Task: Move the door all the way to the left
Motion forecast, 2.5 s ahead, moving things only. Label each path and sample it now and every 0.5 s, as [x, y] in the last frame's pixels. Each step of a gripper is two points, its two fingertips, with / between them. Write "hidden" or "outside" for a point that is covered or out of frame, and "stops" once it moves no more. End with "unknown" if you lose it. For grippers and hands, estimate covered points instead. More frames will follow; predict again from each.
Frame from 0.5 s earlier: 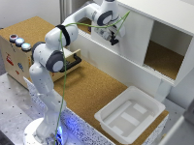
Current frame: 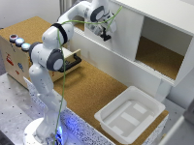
white sliding cabinet door: [112, 27] [107, 24] [102, 22] [98, 20] [96, 19] [96, 19]
gripper: [107, 31]/[105, 29] [101, 28]/[99, 26] [97, 26]/[95, 24] [93, 24]/[91, 23] [90, 25]/[87, 23] [85, 26]/[77, 22]

